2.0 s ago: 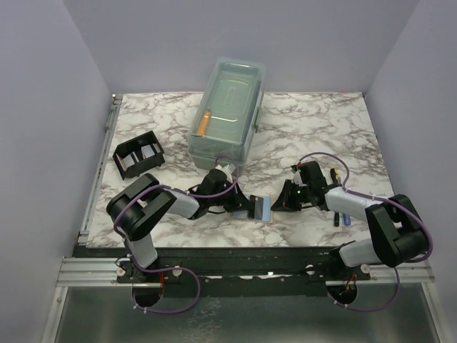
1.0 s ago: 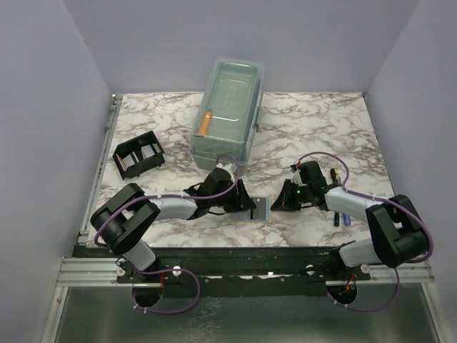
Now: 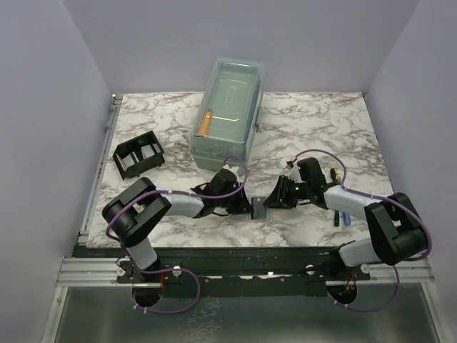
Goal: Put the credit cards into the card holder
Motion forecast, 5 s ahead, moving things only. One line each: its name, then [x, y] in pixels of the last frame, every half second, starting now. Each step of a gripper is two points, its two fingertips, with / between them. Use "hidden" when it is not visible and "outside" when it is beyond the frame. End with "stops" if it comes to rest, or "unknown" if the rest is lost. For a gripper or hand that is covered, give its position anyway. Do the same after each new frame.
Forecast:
dark gray credit card: [259, 208] [259, 208] [259, 208] [258, 207] [243, 208] stops
robot's left gripper: [253, 210]/[253, 210] [253, 210]/[253, 210] [253, 210]/[253, 210] [250, 209]/[253, 209] [221, 188]/[230, 186] [164, 175]/[184, 161] [113, 170]/[132, 157] [110, 164]/[127, 157] [112, 166]/[126, 162] [114, 167]/[123, 164] [115, 167]/[120, 165]
robot's right gripper: [264, 204]/[268, 205] [264, 205]/[268, 207] [263, 206]/[268, 209] [259, 204]/[263, 207] [232, 203]/[239, 206] [259, 186]/[273, 188] [276, 166]/[292, 168] stops

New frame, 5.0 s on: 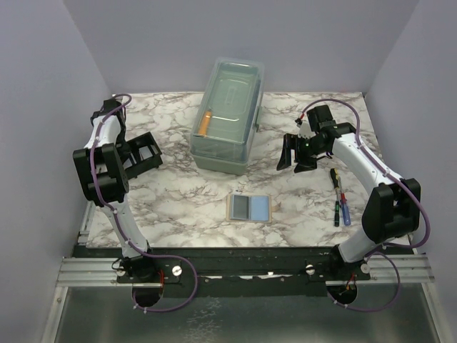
gold credit card with black stripe: hidden hidden hidden hidden [211, 172] [233, 189] [239, 189] [252, 211] [254, 218] [254, 215] [254, 212]
robot's left gripper: [115, 167]/[120, 165] [116, 163]/[118, 163] [116, 159]/[116, 159] [116, 135]/[116, 135] [209, 169]/[209, 169] [232, 187]/[232, 187] [238, 187]/[238, 187] [239, 199]/[242, 198] [235, 204]/[241, 202] [229, 204]/[239, 202] [230, 204]/[236, 203]
robot's right gripper: [279, 168]/[294, 171] [279, 168]/[294, 171] [278, 169]/[294, 171] [279, 172]/[294, 175] [249, 198]/[260, 202] [244, 195]/[245, 198] [245, 195]/[245, 195] [257, 215]/[257, 215] [260, 222]/[260, 222] [259, 218]/[259, 218] [260, 216]/[260, 216]

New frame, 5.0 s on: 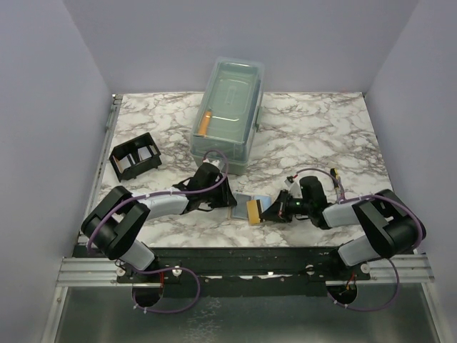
gold credit card with black stripe: [254, 212] [250, 206] [247, 205] [245, 207] [241, 209] [240, 209] [241, 209] [243, 209] hidden hidden hidden
robot's left gripper: [230, 204]/[236, 203] [231, 204]/[235, 203] [233, 205]/[236, 205] [231, 208]/[234, 207] [231, 207]/[233, 207] [217, 209]/[233, 206] [225, 208]/[240, 202] [232, 207]/[244, 200] [250, 200]/[260, 193] [253, 207]/[261, 201] [252, 208]/[254, 207]
robot's right gripper: [260, 216]/[260, 216] [256, 209]/[256, 209] [253, 209]/[254, 210] [254, 205]/[257, 206] [246, 209]/[247, 209] [250, 199]/[261, 201] [266, 207]/[282, 209] [269, 208]/[273, 209] [261, 206]/[262, 206] [268, 207]/[279, 210] [275, 206]/[284, 209]

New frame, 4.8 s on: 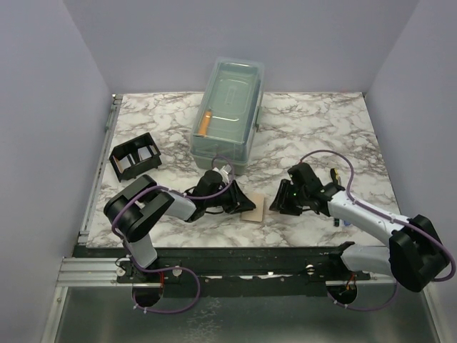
robot's left gripper: [253, 208]/[256, 206] [252, 208]/[253, 208] [252, 209]/[253, 208] [253, 208]/[253, 208] [253, 209]/[253, 208] [253, 208]/[253, 208] [254, 208]/[254, 208] [254, 208]/[254, 208] [253, 208]/[253, 208] [252, 209]/[252, 209] [240, 194]/[250, 193]
robot's right gripper: [272, 207]/[281, 210] [278, 209]/[280, 210] [274, 206]/[274, 206] [266, 206]/[266, 206] [262, 206]/[262, 206] [259, 205]/[259, 205] [257, 205]/[257, 205] [255, 206]/[255, 206] [254, 206]/[254, 206] [254, 209]/[254, 209] [246, 195]/[264, 200]

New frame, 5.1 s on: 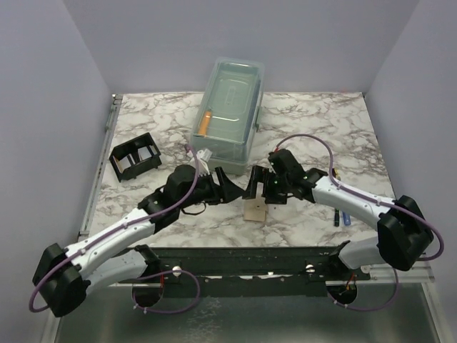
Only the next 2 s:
tan card holder with blue pockets: [255, 208] [255, 208] [283, 182] [325, 141] [323, 141]
robot's left gripper: [232, 193]/[245, 191] [211, 197]/[226, 196] [209, 197]/[224, 196] [206, 187]/[221, 188] [185, 152]/[204, 156]
robot's right gripper: [245, 196]/[265, 201] [241, 208]/[265, 213] [281, 185]/[295, 190] [317, 136]/[337, 146] [328, 105]/[355, 114]

